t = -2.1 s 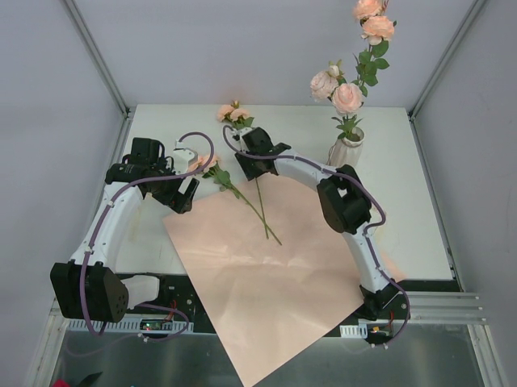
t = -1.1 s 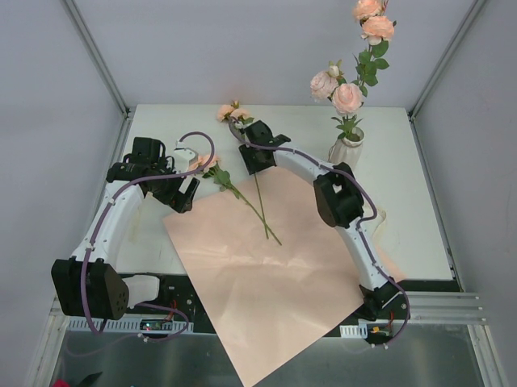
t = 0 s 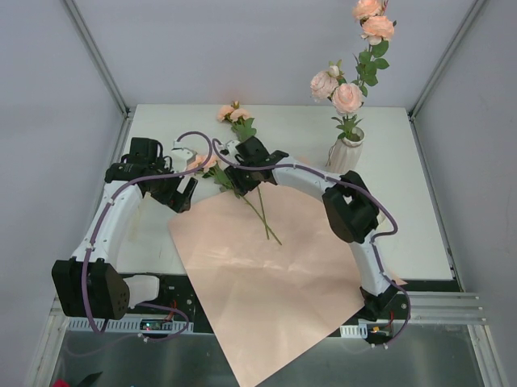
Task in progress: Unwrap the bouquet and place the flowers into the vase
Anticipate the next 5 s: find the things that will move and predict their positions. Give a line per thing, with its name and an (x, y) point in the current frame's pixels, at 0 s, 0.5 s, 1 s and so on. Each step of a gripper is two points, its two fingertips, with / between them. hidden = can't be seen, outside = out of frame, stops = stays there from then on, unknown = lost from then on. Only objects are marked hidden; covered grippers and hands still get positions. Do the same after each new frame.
short-stemmed peach rose sprig: (230, 191) (230, 191) (225, 190) (240, 94) (339, 58) (401, 48) (392, 56) (367, 78) (344, 95) (340, 98) (340, 98)
robot's left gripper: (167, 192)/(189, 207) (155, 192)/(179, 203) (152, 192)/(177, 202) (136, 185)/(163, 189) (141, 184)/(167, 188) (146, 179)/(171, 183) stops
robot's right gripper: (237, 193)/(245, 185) (237, 198)/(243, 193) (235, 193)/(235, 193) (254, 107)/(255, 107) (359, 62)/(359, 62) (405, 52)/(406, 52) (392, 62)/(393, 62) (365, 94)/(379, 94) (344, 107)/(367, 105) (242, 130)/(263, 118) (245, 163)/(261, 156)

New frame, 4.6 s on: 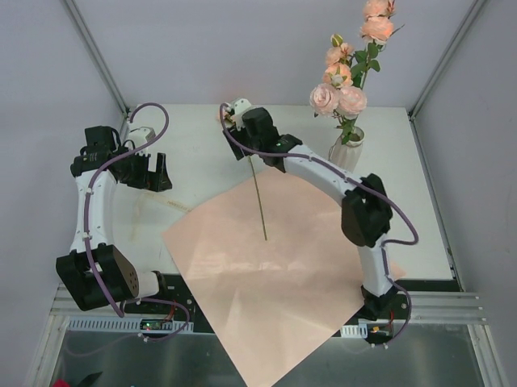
long-stemmed peach rose sprig: (246, 160) (246, 160) (246, 160) (247, 160) (248, 160) (242, 128) (296, 63) (391, 50) (417, 47) (415, 39) (406, 35)
robot's left gripper: (146, 179)/(171, 185) (147, 180)/(171, 185) (147, 181)/(172, 186) (147, 181)/(171, 186) (146, 182)/(171, 188) (145, 183)/(170, 189) (144, 183)/(169, 188) (146, 170)/(170, 173) stops
robot's right gripper: (235, 147)/(253, 136) (245, 160)/(260, 153) (246, 170)/(258, 165) (251, 172)/(258, 169) (255, 171)/(256, 171) (250, 145)/(250, 144) (284, 71)/(284, 71) (390, 58)/(391, 58) (414, 58)/(415, 58) (411, 48)/(412, 48) (402, 42)/(402, 42)

